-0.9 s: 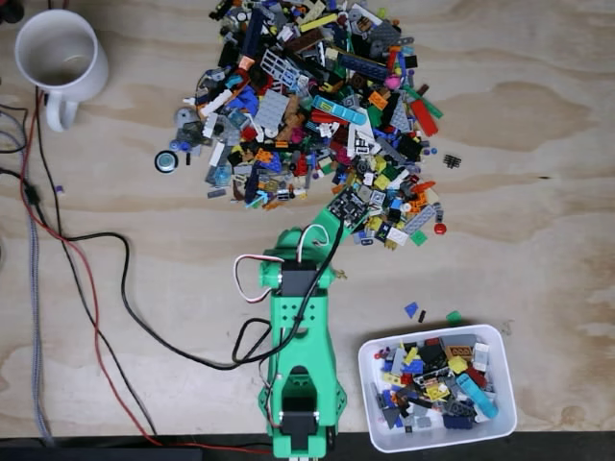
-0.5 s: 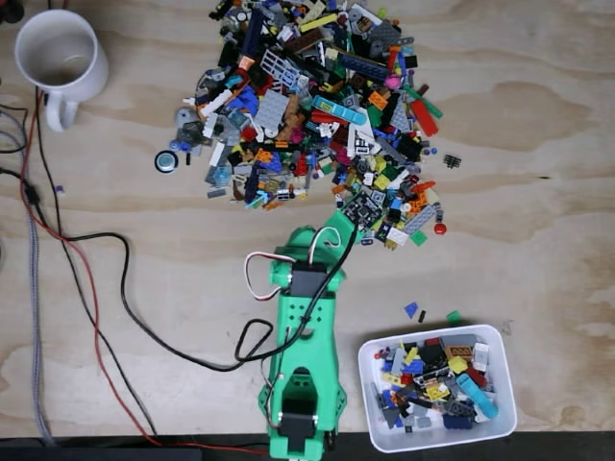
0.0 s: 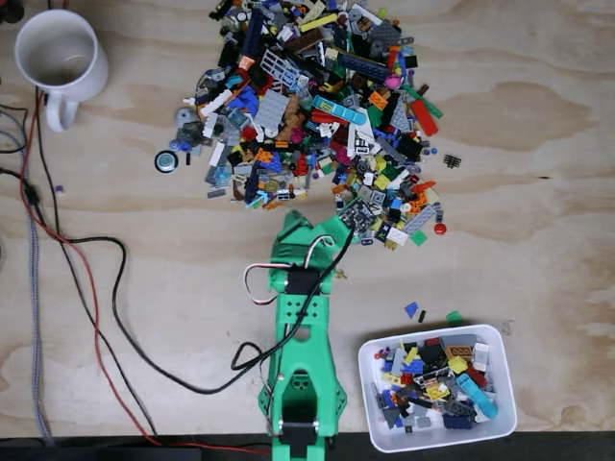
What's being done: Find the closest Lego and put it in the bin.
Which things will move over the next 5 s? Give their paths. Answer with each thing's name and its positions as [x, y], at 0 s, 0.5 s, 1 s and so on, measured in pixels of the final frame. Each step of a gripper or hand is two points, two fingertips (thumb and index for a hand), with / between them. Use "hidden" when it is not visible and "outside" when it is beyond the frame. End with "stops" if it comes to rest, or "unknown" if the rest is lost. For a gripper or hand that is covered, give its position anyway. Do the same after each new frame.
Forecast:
operator's hand: outside outside [34, 454]/[16, 425] [37, 446]/[21, 412] [41, 437]/[26, 402] [49, 430]/[37, 404] [19, 459]/[3, 449] outside outside outside outside
gripper: [315, 230]/[298, 239] [299, 198]/[283, 203] [282, 184]/[267, 189] [281, 174]/[268, 178] [280, 170]/[271, 173] [283, 162]/[280, 163] [284, 158]/[282, 159] [342, 224]/[339, 225] [426, 323]/[423, 323] [440, 386]/[427, 382] [439, 283]/[417, 285]

